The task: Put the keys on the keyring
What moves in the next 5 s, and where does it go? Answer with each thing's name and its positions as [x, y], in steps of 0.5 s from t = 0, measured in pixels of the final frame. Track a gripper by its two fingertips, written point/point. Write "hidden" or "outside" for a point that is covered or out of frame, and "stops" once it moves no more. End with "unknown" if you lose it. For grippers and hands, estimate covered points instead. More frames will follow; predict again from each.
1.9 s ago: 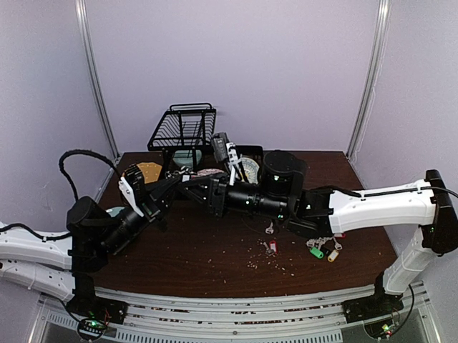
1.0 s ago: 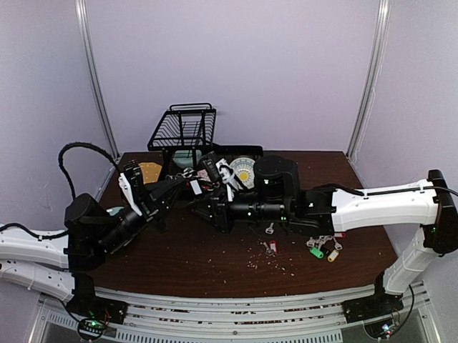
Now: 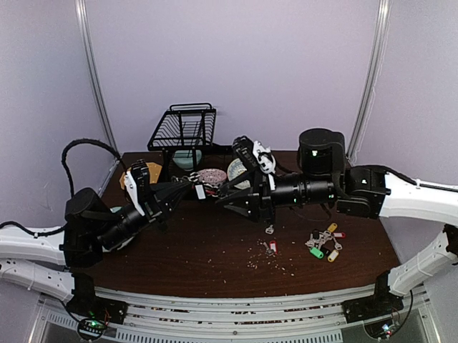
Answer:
large metal keyring with red grip: [202, 186] [212, 198] [220, 206] [220, 206] [227, 208] [232, 208] [232, 208] [232, 209] [230, 206] [228, 203] [226, 199]
key with black and white tag: [200, 191] [208, 201] [214, 209] [213, 209] [222, 212] [230, 213] [230, 212] [230, 212] [229, 210] [227, 207] [224, 202]
left gripper: [191, 182]/[192, 186] [200, 189]/[200, 193] [206, 196]/[207, 200] [207, 199]/[208, 203] [214, 201]/[215, 205] [219, 200]/[220, 204] [220, 199]/[220, 203] [220, 199]/[220, 203] [219, 197]/[220, 201] [217, 194]/[218, 197] [215, 190]/[216, 193]
right gripper: [219, 189]/[216, 202] [235, 153]/[232, 169] [220, 185]/[221, 199] [217, 196]/[218, 204] [229, 197]/[229, 210] [247, 188]/[244, 207] [238, 178]/[236, 193] [230, 186]/[228, 200] [226, 188]/[226, 200] [226, 189]/[226, 199] [229, 191]/[230, 204]

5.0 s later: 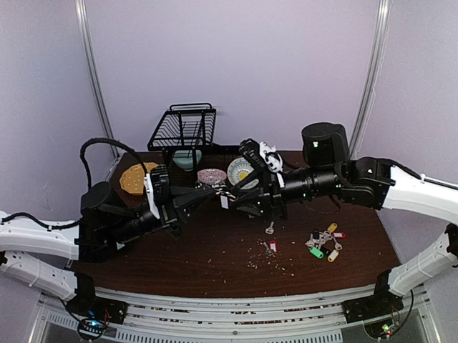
large metal keyring with red grip: [225, 199] [224, 198] [225, 200] [225, 204] [225, 204] [225, 205] [226, 207] [226, 216] [225, 229] stops
key with black and white tag: [224, 202] [222, 199] [223, 202] [225, 210] [226, 210] [226, 211] [223, 211] [222, 213] [222, 221] stops
left gripper: [215, 189]/[215, 193] [212, 187]/[213, 191] [214, 190]/[215, 193] [218, 199]/[219, 202] [218, 199]/[219, 203] [218, 199]/[218, 202] [217, 197]/[218, 201] [218, 196]/[220, 209] [222, 201]/[222, 216] [224, 212]/[224, 217] [222, 209]/[222, 213]
right gripper: [229, 191]/[230, 204] [231, 196]/[230, 205] [237, 191]/[235, 201] [228, 183]/[229, 192] [221, 189]/[223, 196] [220, 192]/[222, 201] [220, 194]/[222, 200] [222, 198]/[224, 202] [223, 208]/[224, 212] [225, 209]/[226, 213] [228, 210]/[230, 214]

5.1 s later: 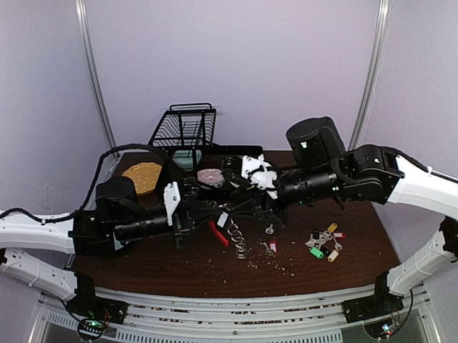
large metal keyring with red grip: [226, 229] [213, 207] [207, 195] [206, 199] [210, 192] [209, 198] [212, 218] [215, 227] [211, 227] [213, 222] [218, 223]
key with black and white tag: [223, 219] [215, 196] [213, 192] [213, 199] [212, 209] [213, 213] [219, 219] [221, 219] [223, 217] [228, 221] [228, 224]
left gripper: [221, 209]/[222, 212] [208, 187]/[210, 190] [208, 183]/[209, 187] [208, 187]/[210, 191] [205, 191]/[205, 195] [206, 194]/[207, 198] [209, 201]/[209, 205] [209, 204]/[210, 208] [210, 205]/[210, 210] [213, 202]/[214, 216] [216, 204]/[217, 215]
right gripper: [229, 210]/[230, 214] [220, 209]/[223, 216] [214, 199]/[216, 204] [211, 196]/[212, 201] [212, 208]/[213, 213] [213, 215]/[214, 220] [208, 202]/[210, 207] [206, 199]/[209, 203] [211, 200]/[213, 204] [220, 198]/[221, 201] [221, 203]/[223, 207]

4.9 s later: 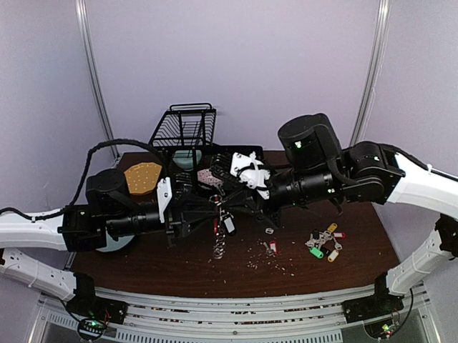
large metal keyring with red grip: [218, 223] [218, 226] [215, 223] [216, 218] [217, 216] [217, 217] [214, 223] [212, 216] [210, 217] [199, 225] [191, 230]
key with black and white tag: [228, 224] [228, 225] [228, 219] [229, 216] [229, 215] [224, 215] [219, 214] [218, 215] [218, 214] [216, 217] [212, 222]
left gripper: [216, 204]/[217, 214] [217, 206]/[216, 222] [218, 197]/[219, 210] [222, 197]/[223, 203] [223, 199]/[224, 203] [219, 199]/[219, 203] [215, 200]/[215, 204] [212, 198]/[212, 202] [210, 198]/[211, 202] [208, 200]/[209, 204] [205, 202]/[205, 206]
right gripper: [221, 203]/[223, 207] [223, 203]/[224, 207] [221, 200]/[223, 204] [223, 198]/[225, 201] [224, 197]/[226, 201] [228, 195]/[229, 202] [235, 192]/[233, 202] [221, 208]/[220, 217] [216, 211]/[217, 218] [215, 213]/[216, 220] [211, 219]/[212, 226]

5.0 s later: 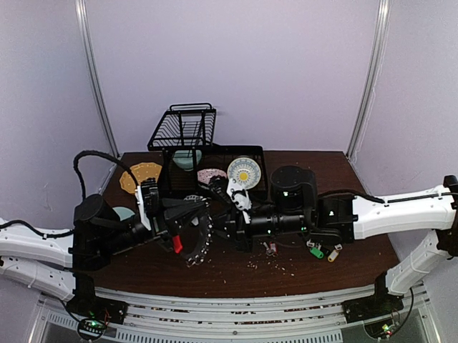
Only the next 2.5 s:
large metal keyring with red grip: [191, 230] [187, 221] [182, 246] [183, 253] [191, 246] [191, 246]
key with black and white tag: [212, 222] [192, 218] [183, 238] [200, 241] [209, 238] [209, 238]
left gripper: [205, 202]/[205, 207] [188, 206]/[188, 209] [180, 231]/[178, 235] [193, 234]/[188, 240] [190, 211]/[182, 224] [130, 183]/[130, 197]
right gripper: [210, 219]/[212, 227] [246, 205]/[241, 215] [258, 203]/[252, 215] [264, 201]/[259, 214] [294, 189]/[302, 208] [355, 190]/[351, 202]

